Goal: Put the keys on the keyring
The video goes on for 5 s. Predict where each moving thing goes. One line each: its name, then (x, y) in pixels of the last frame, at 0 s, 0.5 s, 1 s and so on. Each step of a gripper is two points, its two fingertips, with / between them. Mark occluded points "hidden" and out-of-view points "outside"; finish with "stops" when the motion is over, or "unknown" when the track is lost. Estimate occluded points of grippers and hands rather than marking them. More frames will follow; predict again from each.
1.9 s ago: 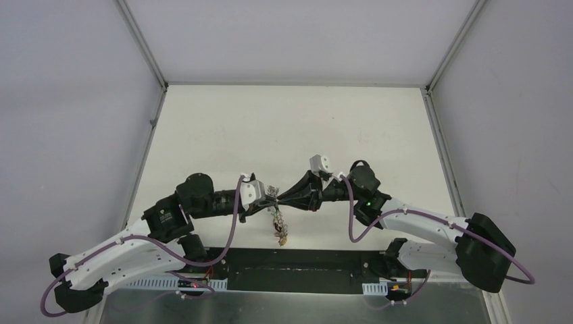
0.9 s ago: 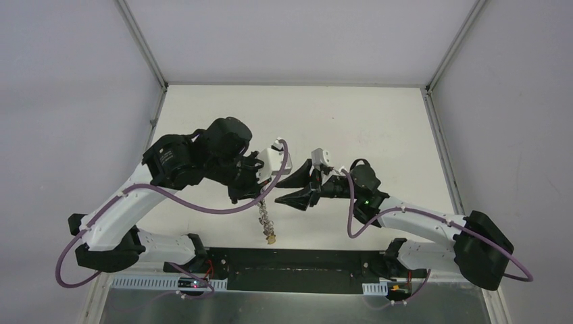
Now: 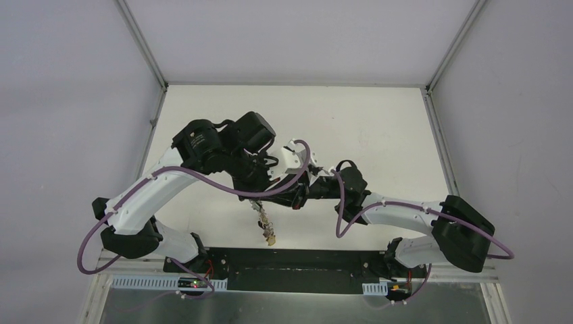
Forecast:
robot's right gripper: (259, 196)/(259, 196) (259, 197)/(259, 197) (262, 200)/(262, 200) (264, 201)/(264, 201) (264, 200)/(264, 200) (269, 207)/(267, 188) (271, 204)/(271, 188) (264, 202)/(264, 192) (258, 197)/(258, 191) (255, 200)/(254, 194) (253, 200)/(252, 196)

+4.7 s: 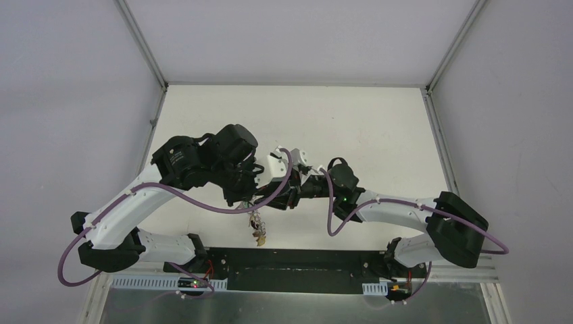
metal keyring disc with tagged keys: (255, 217) (256, 215) (257, 214) (255, 216) (257, 221) (261, 221) stops
robot's left gripper: (252, 198)/(252, 199) (253, 200)/(253, 201) (251, 193)/(254, 201) (240, 199)/(245, 210) (245, 206)/(248, 214) (252, 208)/(254, 216) (255, 213)/(255, 214) (255, 214)/(255, 215) (257, 215)/(257, 215) (254, 206)/(256, 216) (251, 204)/(253, 216)
robot's right gripper: (253, 200)/(253, 194) (252, 199)/(252, 199) (253, 200)/(253, 200) (253, 200)/(253, 200) (255, 206)/(255, 206) stops

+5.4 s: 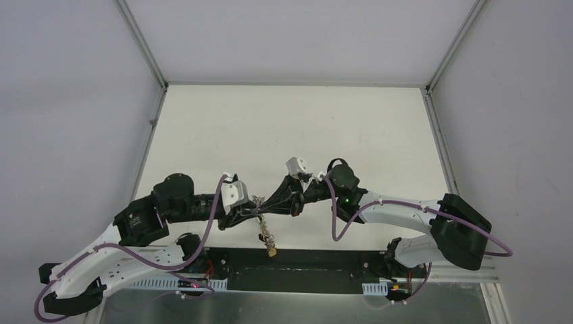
metal keyring disc with tagged keys: (264, 224) (265, 220) (255, 215) (257, 213) (255, 211) (255, 214) (256, 216) stops
robot's left gripper: (258, 206)/(259, 213) (260, 210)/(260, 210) (252, 203)/(253, 203) (251, 195)/(251, 195) (252, 195)/(253, 195) (251, 198)/(251, 198) (250, 200)/(250, 200) (251, 200)/(251, 201) (248, 193)/(251, 206) (252, 200)/(256, 210) (252, 203)/(253, 207)
robot's right gripper: (257, 210)/(257, 210) (258, 209)/(258, 209) (265, 209)/(262, 191) (263, 201)/(263, 187) (255, 198)/(255, 190) (254, 196)/(254, 193) (252, 200)/(251, 198) (251, 200)/(251, 200) stops

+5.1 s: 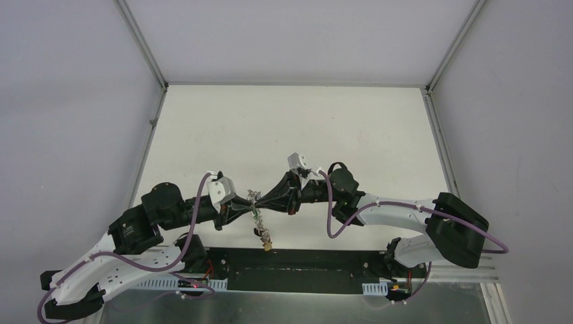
robot's right gripper: (255, 203)/(255, 203) (255, 203)/(255, 203) (261, 206)/(260, 189) (263, 203)/(263, 188) (259, 203)/(258, 194) (254, 200)/(254, 195) (253, 199)/(252, 198) (252, 199)/(252, 199) stops

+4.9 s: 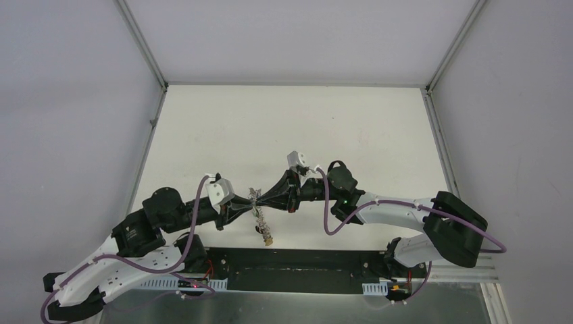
robot's right gripper: (255, 201)/(255, 201) (255, 201)/(255, 201) (256, 201)/(256, 201) (256, 202)/(256, 202) (256, 202)/(256, 202) (256, 201)/(256, 201) (256, 201)/(256, 201) (261, 204)/(260, 188) (262, 203)/(261, 192) (257, 202)/(256, 195) (251, 198)/(251, 195)

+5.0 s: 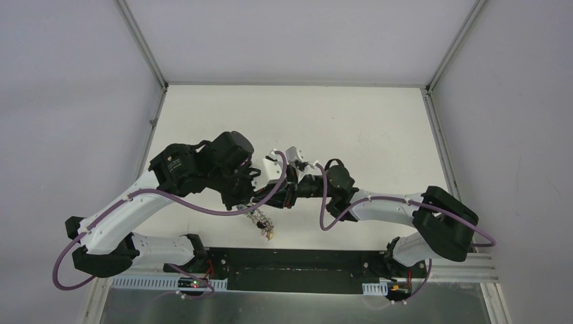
metal keyring disc with tagged keys: (256, 216) (255, 217) (254, 216) (255, 215) (259, 212) (257, 217) (284, 201) (304, 188) (317, 177) stops
robot's left gripper: (250, 201)/(250, 202) (248, 201)/(249, 202) (240, 194)/(246, 207) (249, 203)/(251, 208) (252, 204)/(255, 209) (249, 205)/(252, 215) (251, 195)/(264, 219) (268, 193)/(287, 210) (273, 185)/(294, 195) (247, 167)/(266, 166) (213, 157)/(237, 159)
robot's right gripper: (252, 198)/(251, 194) (249, 198)/(249, 198) (250, 199)/(250, 199) (251, 199)/(251, 199) (251, 198)/(251, 198) (254, 198)/(254, 198) (276, 184)/(276, 184) (317, 169)/(317, 169) (335, 165)/(337, 165) (341, 162)/(358, 161) (357, 156)/(380, 156)

